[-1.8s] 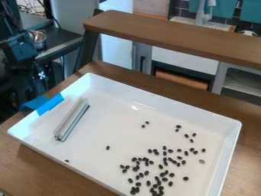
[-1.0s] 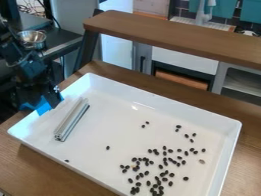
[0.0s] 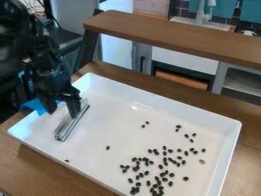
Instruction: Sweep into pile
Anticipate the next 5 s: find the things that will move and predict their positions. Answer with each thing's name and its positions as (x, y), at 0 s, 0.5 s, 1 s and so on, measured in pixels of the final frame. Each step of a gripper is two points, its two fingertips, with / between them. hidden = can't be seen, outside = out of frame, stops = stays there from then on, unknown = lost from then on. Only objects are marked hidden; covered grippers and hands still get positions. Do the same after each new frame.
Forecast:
silver aluminum bar: (72, 119) (72, 119) (73, 122) (75, 128) (82, 133) (97, 141) (124, 158) (148, 179) (160, 183) (138, 143) (109, 104)
white plastic tray: (132, 139) (132, 139) (132, 139) (132, 139) (133, 140) (136, 140) (136, 140) (133, 143) stops
black beans: (158, 166) (158, 166) (158, 166) (158, 166) (159, 166) (162, 167) (162, 168) (168, 172) (170, 174) stops
black robot gripper: (51, 113)/(74, 118) (53, 117)/(73, 121) (56, 121)/(72, 125) (61, 128)/(73, 132) (68, 134)/(79, 139) (83, 142)/(94, 147) (111, 160)/(123, 166) (133, 179)/(147, 187) (145, 188)/(159, 194) (122, 145)/(135, 151) (94, 102)/(105, 106)

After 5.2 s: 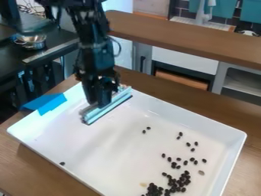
silver aluminum bar: (106, 105) (108, 117) (114, 125) (121, 131) (134, 134) (148, 137) (161, 144) (173, 154) (182, 164) (177, 158) (129, 105)
black beans: (171, 174) (171, 174) (171, 174) (171, 174) (173, 173) (175, 172) (176, 172) (178, 175) (181, 180) (186, 183) (186, 183)
black robot gripper: (92, 104)/(103, 108) (95, 114)/(106, 118) (103, 122)/(113, 127) (110, 128)/(121, 134) (124, 132)/(134, 137) (139, 135)/(150, 141) (151, 141)/(162, 147) (163, 151)/(175, 159) (172, 160)/(183, 168) (164, 152)/(175, 159) (115, 103)/(124, 106)

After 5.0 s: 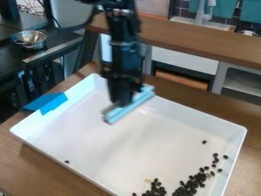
silver aluminum bar: (129, 105) (80, 103) (56, 119) (63, 130) (74, 137) (86, 145) (83, 141) (76, 130) (74, 135) (79, 143) (93, 156)
white plastic tray: (135, 142) (135, 142) (135, 142) (135, 142) (135, 142) (133, 143) (133, 143) (133, 143) (133, 143) (132, 144) (130, 148)
black beans: (186, 183) (186, 183) (186, 183) (186, 183) (186, 183) (184, 185) (184, 185) (184, 185) (184, 185) (183, 186) (179, 193)
black robot gripper: (115, 103)/(124, 106) (67, 101)/(76, 106) (42, 118)/(51, 122) (50, 130)/(59, 135) (60, 137)/(69, 143) (71, 145)/(81, 151) (69, 141)/(79, 147) (61, 129)/(71, 135) (60, 135)/(69, 141) (64, 142)/(73, 149) (78, 157)/(87, 164)

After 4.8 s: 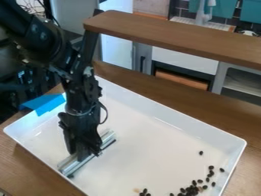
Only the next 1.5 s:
silver aluminum bar: (87, 154) (101, 160) (126, 174) (149, 191)
black beans: (179, 194) (180, 192) (182, 189) (188, 190)
black robot gripper: (72, 154)/(81, 161) (87, 161)/(97, 168) (112, 174)/(124, 182) (138, 188)/(153, 194)

